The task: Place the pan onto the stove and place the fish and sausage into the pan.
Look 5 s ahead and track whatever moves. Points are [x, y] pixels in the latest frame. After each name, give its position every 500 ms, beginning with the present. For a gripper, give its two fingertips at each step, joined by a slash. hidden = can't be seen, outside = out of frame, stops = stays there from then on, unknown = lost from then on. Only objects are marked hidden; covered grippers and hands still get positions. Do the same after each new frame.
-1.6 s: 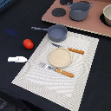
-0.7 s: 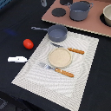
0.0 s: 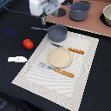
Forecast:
gray long-handled pan: [56, 33] [56, 33] [56, 33] [56, 33] [56, 33] [56, 33] [57, 33] [58, 30] [59, 23] [54, 13] [55, 9]
gripper: [45, 21]/[55, 14] [45, 29]/[56, 24] [44, 34]/[55, 29] [43, 35]/[55, 30] [43, 37]/[54, 32] [45, 37]/[53, 33] [48, 36]/[49, 35] [51, 33]/[51, 33] [51, 24]/[51, 24] [44, 13]/[44, 13] [43, 1]/[43, 1]

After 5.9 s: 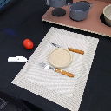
gray long-handled pan: [55, 0] [57, 4] [59, 8] [59, 9] stops
gripper: [49, 2]/[50, 2] [53, 5]/[54, 5] [54, 10]/[54, 10] [53, 12]/[54, 12] [53, 9]/[56, 8] [49, 3]/outside outside [33, 2]/outside [22, 15]/[38, 8] [12, 27]/[28, 20] [7, 39]/[18, 28]

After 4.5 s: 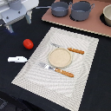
white toy fish: [18, 59] [18, 59] [18, 59] [18, 59] [18, 59] [18, 59] [18, 60] [18, 60] [18, 61] [18, 55] [23, 36]
gripper: [12, 27]/[28, 20] [7, 39]/[18, 28] [6, 49]/[11, 37] [12, 53]/[15, 41] [13, 59]/[16, 46] [14, 62]/[16, 50] [14, 64]/[17, 52] [14, 64]/[16, 55] [15, 62]/[16, 59] [14, 57]/[16, 53] [19, 35]/[20, 31]

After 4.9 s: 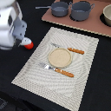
white toy fish: [20, 41] [33, 17] hidden hidden hidden [59, 0] [61, 2] [62, 9] [61, 10] stops
gripper: [17, 40]/[18, 36] [29, 14]/[30, 11] outside outside outside outside [60, 2]/[58, 0] [62, 5]/[59, 3] [65, 2]/outside outside [54, 8]/[54, 0]

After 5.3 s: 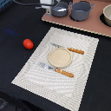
gripper: [49, 12]/[52, 4] [40, 18]/[49, 10] [33, 26]/[43, 18] [28, 34]/[41, 27] [28, 41]/[40, 33] [26, 45]/[39, 38] [25, 49]/[37, 42] [25, 50]/[37, 43] [23, 49]/[35, 42] [23, 49]/[34, 43] [26, 47]/[33, 43]

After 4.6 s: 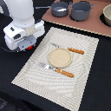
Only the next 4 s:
red toy sausage: [28, 45] [31, 43] [39, 25] [47, 6] [52, 4] [56, 3] [61, 2] [61, 4] [62, 6]
gripper: [24, 48]/[33, 43] [28, 47]/[35, 43] [35, 30]/[42, 26] [45, 8]/[51, 4] outside [60, 0]/outside [62, 4]/outside [61, 6]/[64, 2] [61, 3]/outside

